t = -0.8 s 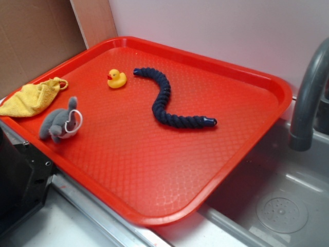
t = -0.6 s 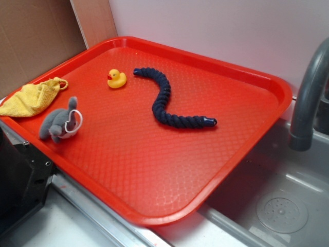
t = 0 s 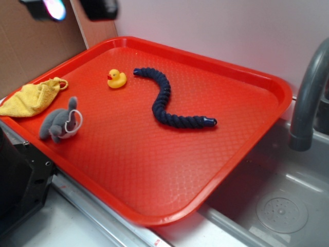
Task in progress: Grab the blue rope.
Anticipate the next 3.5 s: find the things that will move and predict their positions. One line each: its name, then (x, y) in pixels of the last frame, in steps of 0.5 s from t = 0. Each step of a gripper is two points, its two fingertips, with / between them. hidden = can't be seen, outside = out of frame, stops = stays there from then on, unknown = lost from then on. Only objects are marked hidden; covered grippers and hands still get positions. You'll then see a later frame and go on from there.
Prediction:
dark blue rope: (162, 103) (162, 103) (162, 103) (159, 102) (123, 92) (85, 72) (62, 21) (58, 17)
robot's right gripper: (59, 18)/(100, 17) (109, 75)/(152, 64) (139, 96)/(177, 90) (145, 98)/(174, 93) (136, 92)/(150, 92) (101, 33)/(113, 34) outside outside

